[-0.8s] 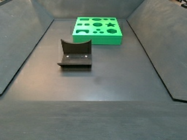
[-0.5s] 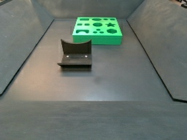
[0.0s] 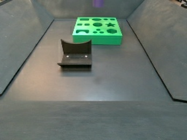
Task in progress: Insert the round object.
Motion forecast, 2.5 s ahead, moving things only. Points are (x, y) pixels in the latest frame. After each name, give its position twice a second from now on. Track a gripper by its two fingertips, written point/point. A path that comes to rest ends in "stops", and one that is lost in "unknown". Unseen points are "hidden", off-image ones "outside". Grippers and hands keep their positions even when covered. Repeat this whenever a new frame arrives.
purple cylinder: (98, 0) (98, 7) (98, 14) (100, 17) (102, 19) (102, 21)
green block with shaped holes: (97, 31) (97, 31) (97, 31) (99, 31) (101, 31) (102, 29)
robot gripper: outside outside (92, 12)/(104, 12) (95, 15)/(106, 15) (96, 17)/(108, 17) (97, 19)/(107, 19)

